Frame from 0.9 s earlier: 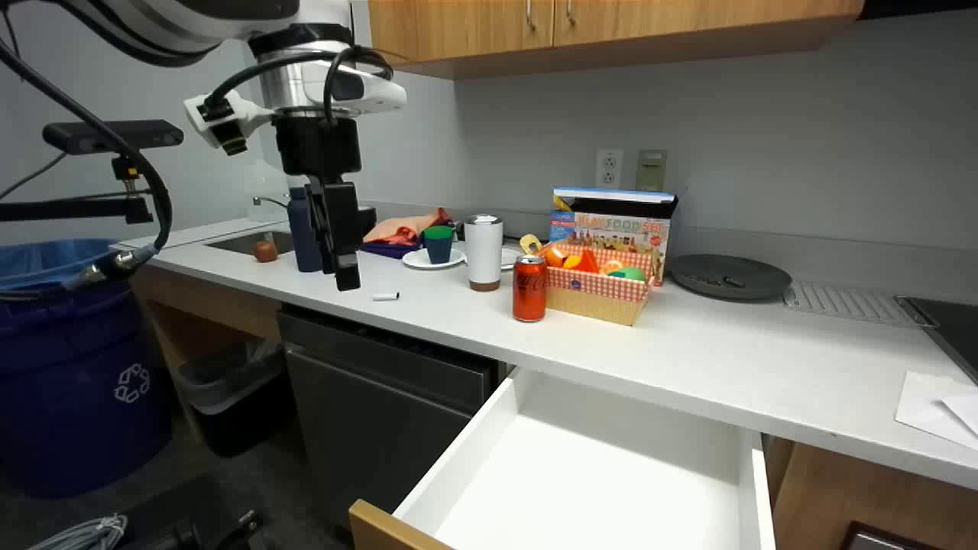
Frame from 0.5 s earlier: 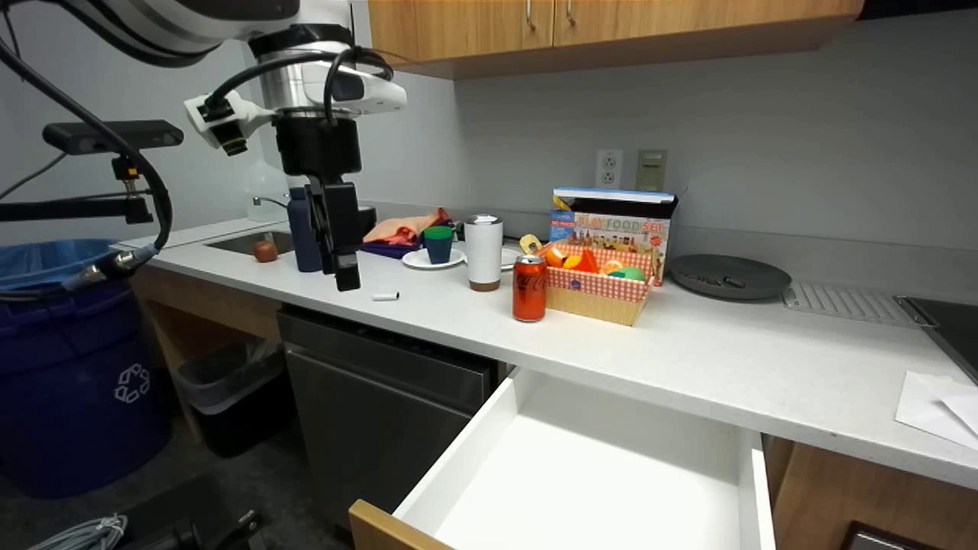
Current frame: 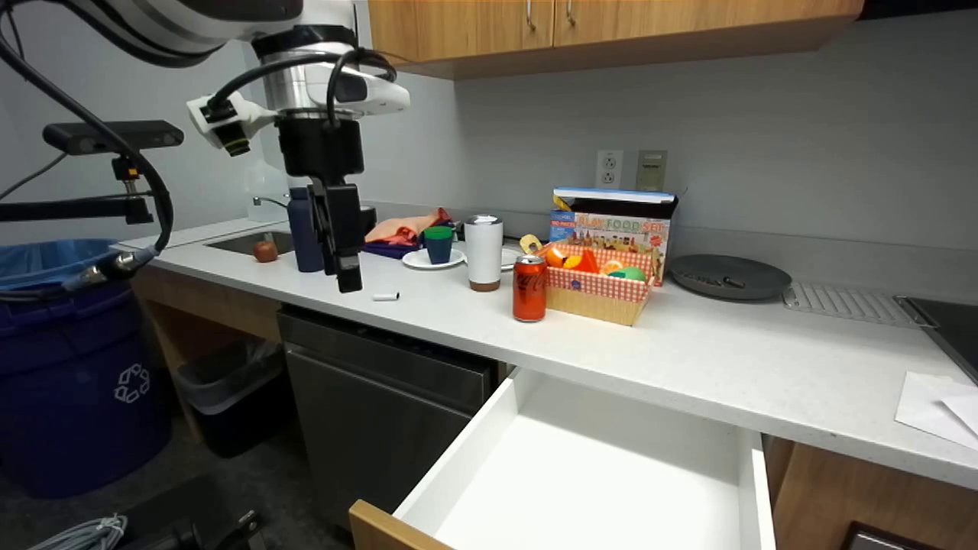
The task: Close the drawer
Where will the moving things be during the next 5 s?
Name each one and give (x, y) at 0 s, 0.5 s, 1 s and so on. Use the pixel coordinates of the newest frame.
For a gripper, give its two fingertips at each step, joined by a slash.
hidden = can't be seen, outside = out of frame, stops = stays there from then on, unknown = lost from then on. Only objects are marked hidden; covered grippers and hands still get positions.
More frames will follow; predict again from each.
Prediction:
white drawer with wooden front: (581, 492) (581, 492) (581, 492) (581, 492) (581, 492) (581, 492) (581, 492) (582, 491) (588, 487) (598, 482) (610, 475)
gripper: (351, 289)/(336, 274) (391, 308)/(377, 278) (409, 382)/(408, 337) (411, 397)/(415, 351) (430, 450)/(435, 392) outside/(469, 516) outside outside outside outside/(567, 540) (562, 538)/(573, 476)

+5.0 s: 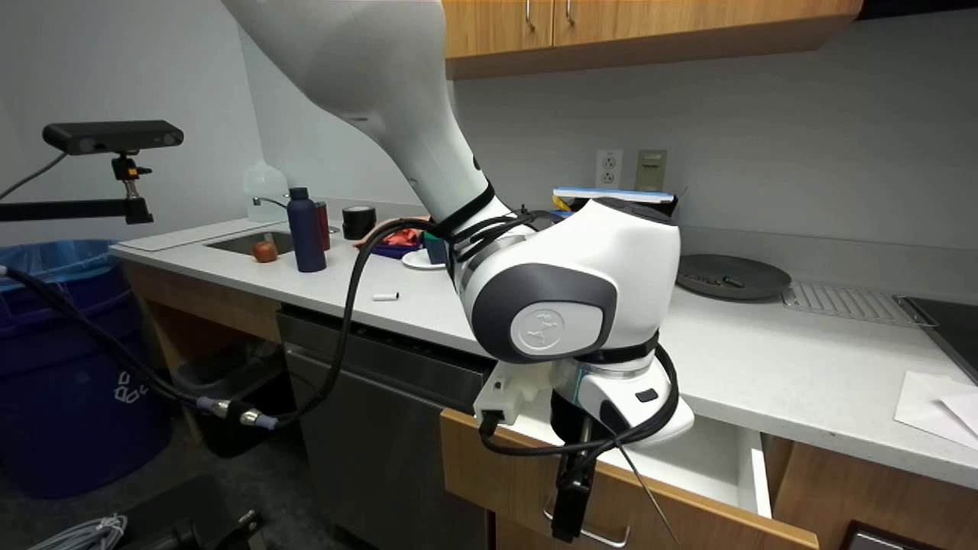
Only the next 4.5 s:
white drawer with wooden front: (610, 475) (621, 462) (630, 449) (632, 446) stops
gripper: (562, 538)/(573, 476) (577, 489)/(584, 438) (578, 459)/(588, 414) (573, 436)/(587, 393) (563, 454)/(575, 404) (532, 478)/(544, 411) (529, 442)/(537, 368) (527, 450)/(534, 376) stops

